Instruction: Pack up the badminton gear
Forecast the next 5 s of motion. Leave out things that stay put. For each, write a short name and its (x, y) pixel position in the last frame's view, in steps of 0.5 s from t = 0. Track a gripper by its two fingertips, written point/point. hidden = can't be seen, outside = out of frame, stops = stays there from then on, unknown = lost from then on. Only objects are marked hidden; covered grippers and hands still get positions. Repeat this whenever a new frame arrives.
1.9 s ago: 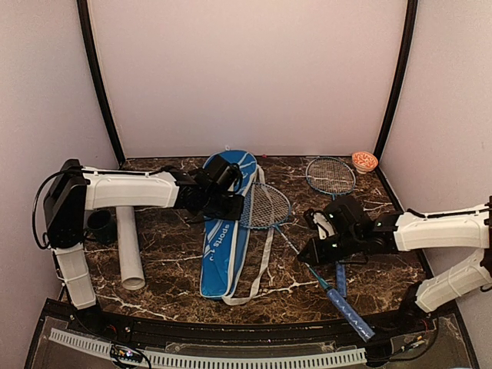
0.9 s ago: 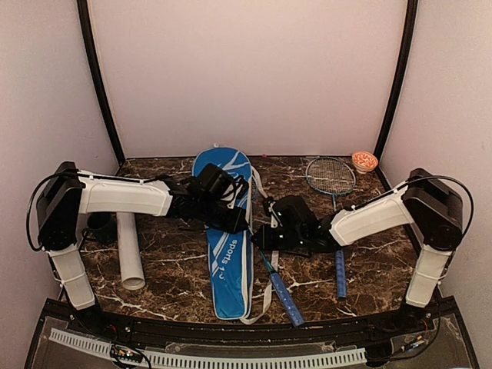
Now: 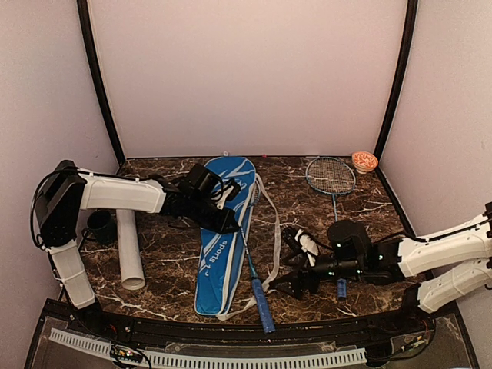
blue badminton racket: (247, 248) (247, 248) (244, 246) (235, 234) (235, 232) (234, 229) stops
robot's left gripper: (237, 229)/(238, 229) (237, 230)/(238, 230) (238, 230)/(239, 230) (240, 231)/(241, 231) (241, 233)/(242, 233) (237, 233)/(242, 234) (197, 245)/(208, 248) (196, 292)/(205, 296) (205, 299)/(213, 303) (207, 296)/(215, 300) (209, 298)/(215, 301)
robot's right gripper: (270, 285)/(282, 262) (274, 335)/(277, 301) (269, 329)/(272, 307) (251, 312)/(254, 297) (241, 308)/(244, 298) (231, 307)/(234, 298) (231, 304)/(234, 296) (230, 305)/(234, 297) stops

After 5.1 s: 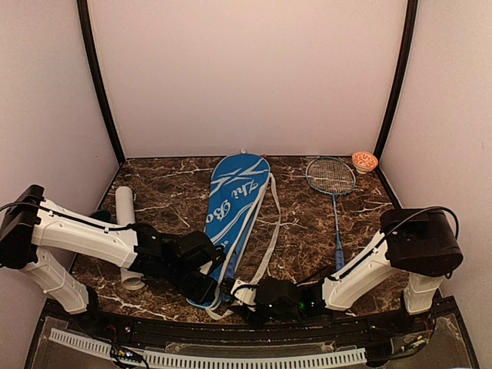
robot's left gripper: (213, 299)/(213, 299) (213, 295)/(219, 298) (212, 300)/(218, 303) (214, 300)/(214, 300) (218, 302)/(218, 302) (217, 305)/(218, 305) (220, 304)/(220, 304) (221, 303)/(222, 303) (222, 303)/(223, 303) (222, 303)/(222, 303) (223, 295)/(223, 295)
robot's right gripper: (229, 308)/(234, 296) (228, 306)/(233, 295) (229, 306)/(234, 295) (228, 306)/(233, 295) (224, 307)/(227, 300) (225, 311)/(229, 300) (232, 309)/(235, 303) (221, 305)/(222, 302) (229, 301)/(231, 298) (217, 303)/(218, 299) (239, 277)/(247, 266)

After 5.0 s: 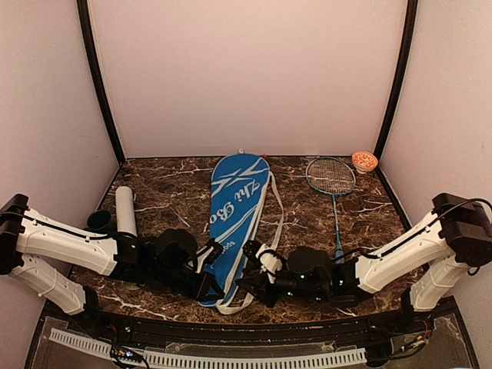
blue badminton racket: (335, 220) (335, 220) (335, 220) (334, 219) (332, 219) (325, 228) (319, 251) (312, 259) (301, 259) (279, 249) (257, 230)
robot's left gripper: (223, 295)/(223, 295) (225, 293)/(225, 293) (225, 292)/(226, 292) (226, 291)/(226, 291) (226, 291)/(226, 291) (225, 287)/(226, 287) (215, 270)/(216, 270) (215, 269)/(216, 269) (217, 270)/(217, 270) (218, 272)/(218, 272) (215, 278)/(215, 278)
robot's right gripper: (236, 281)/(244, 271) (302, 213)/(315, 213) (329, 222)/(341, 225) (333, 226)/(341, 229) (332, 223)/(334, 223) (329, 219)/(330, 220) (323, 258)/(324, 258) (317, 271)/(318, 271) (302, 265)/(304, 264) (276, 250)/(278, 250) (256, 233)/(258, 234)

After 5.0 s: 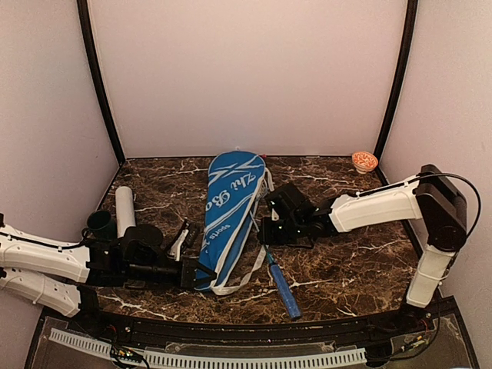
blue racket bag: (230, 215) (220, 220) (221, 227) (220, 228) (221, 228) (221, 228) (232, 229) (231, 230) (229, 232) (226, 237) (227, 242)
blue badminton racket: (258, 231) (249, 230) (253, 242) (250, 244) (249, 245) (248, 247) (252, 245) (253, 241) (253, 242) (251, 247) (255, 242)
robot's left gripper: (215, 276)/(216, 276) (214, 282)/(215, 282) (227, 300)/(228, 301) (209, 262)/(218, 264) (187, 221)/(195, 216) (204, 221)/(207, 219) (220, 224)/(226, 223) (191, 206)/(202, 201) (189, 179)/(200, 174) (199, 176)/(207, 173) (216, 181)/(223, 179)
robot's right gripper: (259, 236)/(261, 236) (242, 226)/(244, 226) (253, 246)/(254, 246) (251, 249)/(252, 249) (250, 249)/(251, 250) (248, 251)/(249, 251) (254, 249)/(255, 249) (255, 247)/(256, 247) (254, 247)/(255, 247) (251, 253)/(252, 253) (258, 248)/(259, 248)

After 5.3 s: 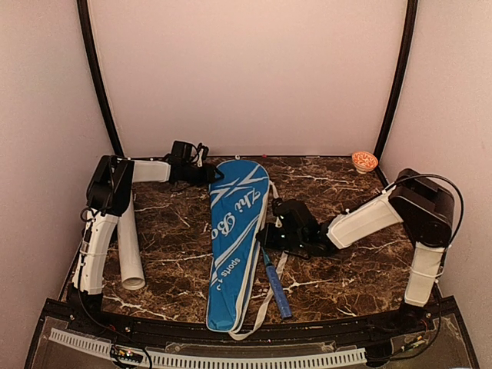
blue racket bag: (235, 237) (236, 237) (236, 237) (236, 236) (237, 226) (236, 220) stops
blue badminton racket: (258, 235) (258, 236) (258, 236) (257, 235) (253, 226) (250, 221) stops
robot's left gripper: (216, 181)/(224, 178) (205, 179)/(216, 175) (194, 235)/(205, 235) (209, 278)/(216, 279) (215, 260)/(220, 260) (225, 249)/(235, 253) (238, 268)/(249, 274) (232, 273)/(242, 279) (236, 274)/(247, 280) (238, 281)/(239, 282) (214, 277)/(226, 281)
robot's right gripper: (258, 234)/(260, 235) (253, 206)/(268, 209) (280, 263)/(291, 263) (277, 288)/(284, 288) (272, 271)/(276, 272) (269, 267)/(276, 269) (269, 275)/(276, 277) (268, 278)/(273, 279) (266, 280)/(271, 281) stops

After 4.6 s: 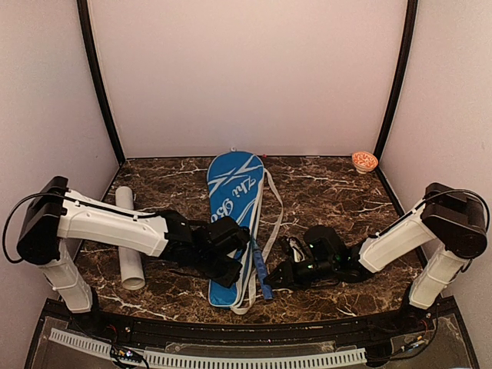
blue racket bag: (234, 221) (234, 221) (234, 221) (234, 221) (233, 221) (230, 223) (221, 226) (217, 228) stops
blue badminton racket: (247, 223) (247, 223) (247, 223) (246, 223) (244, 223) (241, 223) (228, 226) (222, 228) (221, 230) hidden hidden
robot's left gripper: (231, 275)/(237, 278) (216, 279)/(228, 283) (224, 276)/(235, 279) (219, 275)/(231, 276) (228, 276)/(235, 277) (229, 275)/(229, 275) (233, 278)/(233, 278) (234, 280)/(234, 280) (231, 284)/(232, 284) (223, 279)/(233, 281) (208, 272)/(220, 273)
robot's right gripper: (265, 282)/(269, 283) (264, 282)/(268, 283) (263, 282)/(267, 283) (263, 282)/(266, 283) (260, 282)/(264, 283) (258, 280)/(262, 281) (245, 283)/(249, 284) (238, 287)/(241, 288) (235, 291)/(240, 292) (246, 290)/(251, 289) (245, 293)/(247, 293)

